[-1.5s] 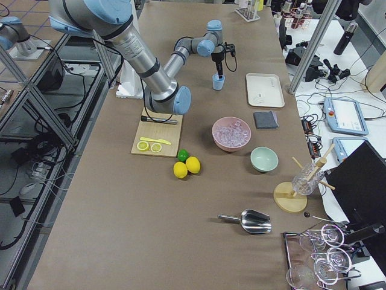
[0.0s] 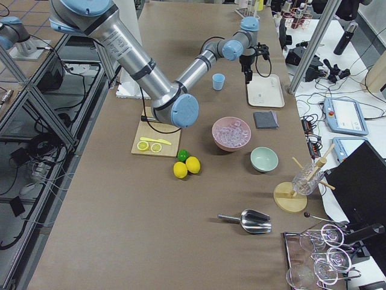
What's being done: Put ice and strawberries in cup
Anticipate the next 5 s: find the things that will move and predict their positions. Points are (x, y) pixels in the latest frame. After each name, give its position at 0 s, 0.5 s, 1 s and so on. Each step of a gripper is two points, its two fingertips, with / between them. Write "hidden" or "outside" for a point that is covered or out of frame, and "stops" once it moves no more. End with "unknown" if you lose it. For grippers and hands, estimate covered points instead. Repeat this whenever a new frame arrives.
right gripper: (249, 84)/(249, 82) (250, 125)/(252, 123) (251, 166)/(256, 164) (246, 192)/(251, 190) (234, 206)/(238, 204) stops
left gripper: outside outside (231, 14)/(232, 13) (229, 23)/(229, 21) (225, 38)/(225, 36) (223, 48)/(223, 46) (222, 53)/(222, 50) stops

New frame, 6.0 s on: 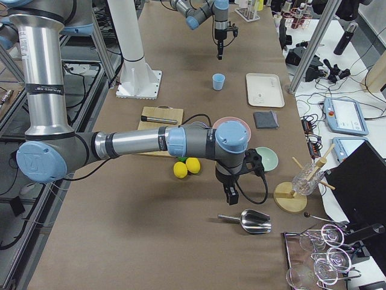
small red strawberry: (220, 58) (220, 67) (220, 72) hidden hidden hidden hidden hidden hidden hidden hidden
left gripper: (220, 60)/(220, 57) (220, 68)/(221, 66) (220, 74)/(220, 72) (219, 76)/(219, 74) (218, 78)/(218, 76) (222, 66)/(222, 64) (229, 46)/(229, 44) (235, 26)/(235, 24) (232, 12)/(233, 10) outside outside

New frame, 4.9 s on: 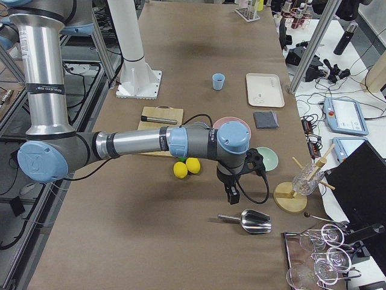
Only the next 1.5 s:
right gripper: (232, 204)/(237, 203) (234, 202)/(239, 201) (237, 201)/(241, 199) (238, 199)/(243, 198)

